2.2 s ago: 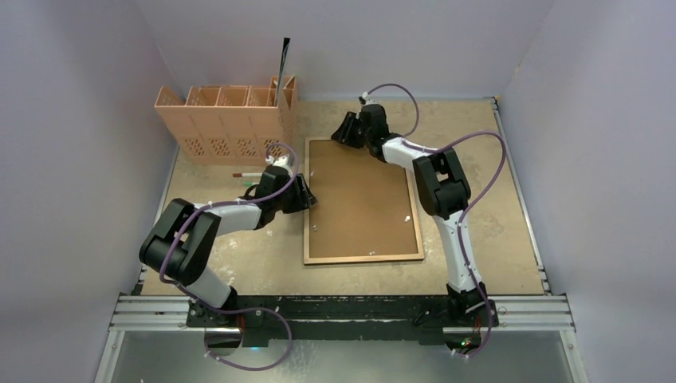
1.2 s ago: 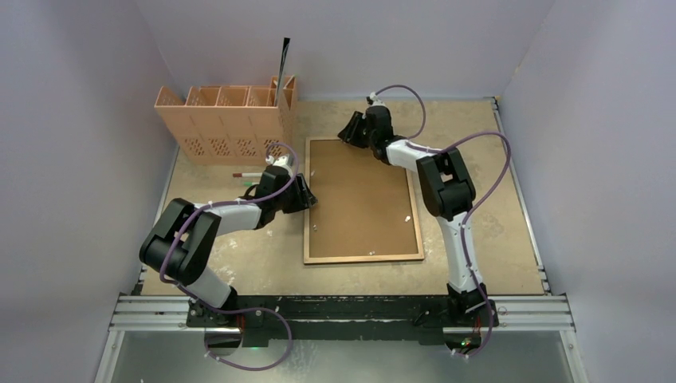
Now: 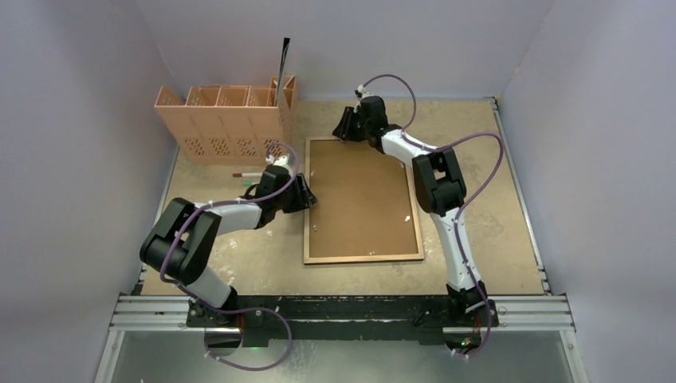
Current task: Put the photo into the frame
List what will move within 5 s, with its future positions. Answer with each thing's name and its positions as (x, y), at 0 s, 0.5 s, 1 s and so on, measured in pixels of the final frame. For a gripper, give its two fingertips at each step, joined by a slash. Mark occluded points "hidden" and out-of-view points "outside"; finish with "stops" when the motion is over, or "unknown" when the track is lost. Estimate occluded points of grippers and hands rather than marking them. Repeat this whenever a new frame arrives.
robot's right gripper: (335, 133)/(342, 134) (344, 134)/(346, 134) (341, 138)/(343, 137) (340, 141)/(343, 140) (338, 143)/(341, 142) (335, 148)/(339, 145) (332, 149)/(336, 145) (324, 159)/(327, 153) (333, 138)/(342, 135) (350, 173)/(359, 174) (329, 222)/(334, 222)

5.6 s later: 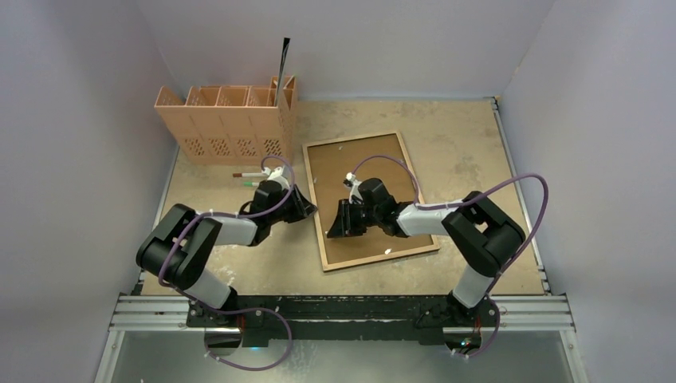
robot's right gripper: (328, 235)/(333, 235) (322, 234)/(327, 234) (319, 233)/(324, 233) (321, 225)/(327, 224) (322, 189)/(329, 190) (312, 179)/(319, 181) (309, 176)/(316, 178) stops

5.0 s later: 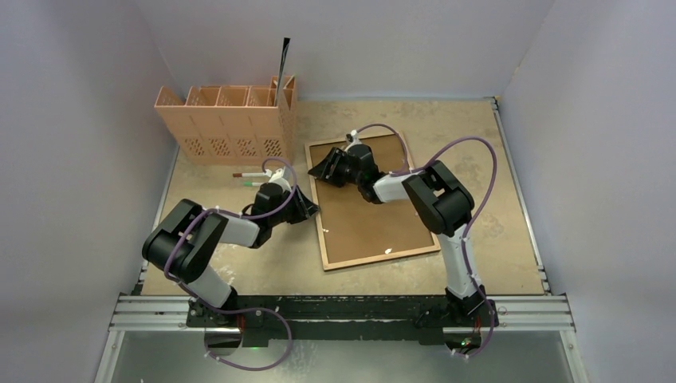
wooden picture frame: (367, 198) (367, 198) (367, 198) (368, 198) (373, 199) (378, 200) (379, 192) (375, 188) stops
robot's left gripper: (313, 210)/(318, 208) (313, 210)/(319, 208) (307, 214)/(316, 211) (312, 207)/(325, 204) (315, 201)/(329, 197) (326, 187)/(341, 184) (341, 162)/(355, 160) (347, 151)/(360, 151) (387, 178)/(397, 180) (366, 168)/(379, 169) (309, 196)/(322, 193)
robot's right gripper: (309, 173)/(317, 176) (310, 180)/(316, 184) (346, 141)/(358, 145) (417, 163)/(438, 172) (409, 190)/(428, 199) (411, 212)/(428, 221) (402, 216)/(417, 226) (374, 229)/(387, 240) (363, 227)/(376, 238) (364, 200)/(377, 206) (342, 185)/(352, 189)

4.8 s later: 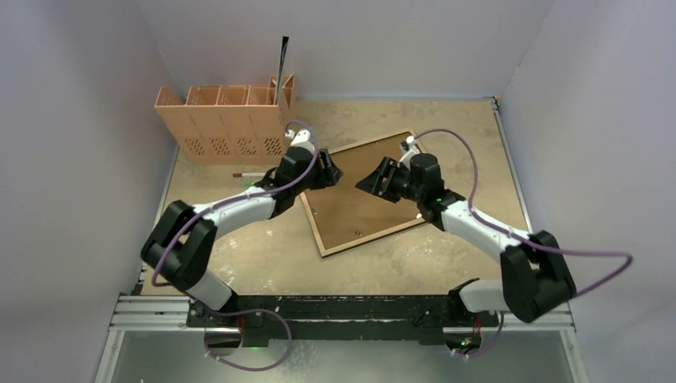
wooden picture frame: (370, 189) (370, 189) (370, 189) (370, 189) (370, 189) (370, 189) (370, 189) (370, 189) (375, 192) (381, 195) (387, 198)
robot's left gripper: (327, 175)/(342, 173) (302, 210)/(308, 208) (307, 213)/(310, 212) (306, 213)/(309, 212) (306, 212)/(308, 211) (305, 213)/(307, 212) (305, 213)/(307, 213) (302, 209)/(312, 204) (303, 200)/(308, 198) (310, 194)/(316, 193) (317, 189)/(322, 188)
robot's right gripper: (357, 185)/(368, 189) (318, 193)/(325, 195) (310, 199)/(316, 200) (308, 205)/(313, 205) (308, 207)/(313, 208) (308, 208)/(314, 210) (309, 209)/(314, 210) (329, 180)/(335, 183) (331, 190)/(337, 193) (330, 195)/(335, 198) (327, 202)/(333, 205)

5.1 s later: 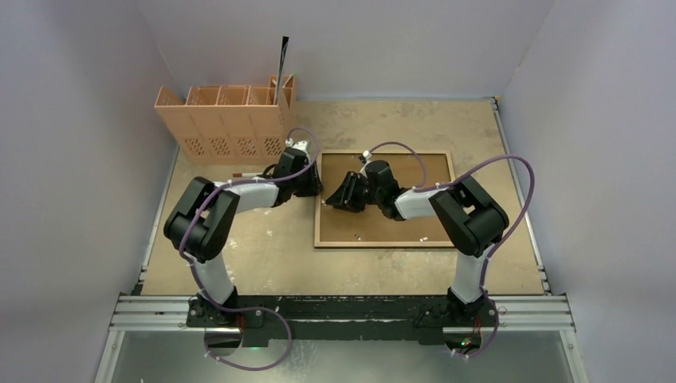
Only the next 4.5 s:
wooden picture frame: (387, 198) (385, 199) (384, 199) (384, 199) (386, 199) (388, 199) (390, 199) (394, 196) (400, 186) (404, 179)
robot's left gripper: (314, 189)/(322, 188) (308, 194)/(317, 193) (311, 194)/(316, 193) (314, 193)/(317, 193) (313, 194)/(319, 193) (309, 205)/(319, 204) (313, 215)/(325, 214) (324, 206)/(335, 206) (331, 175)/(342, 176) (346, 147)/(357, 149)
robot's right gripper: (327, 201)/(333, 204) (323, 198)/(327, 199) (320, 199)/(323, 200) (318, 201)/(320, 202) (318, 200)/(322, 201) (371, 164)/(385, 170) (447, 169)/(464, 184) (453, 195)/(469, 213) (445, 206)/(460, 224) (433, 212)/(448, 228)

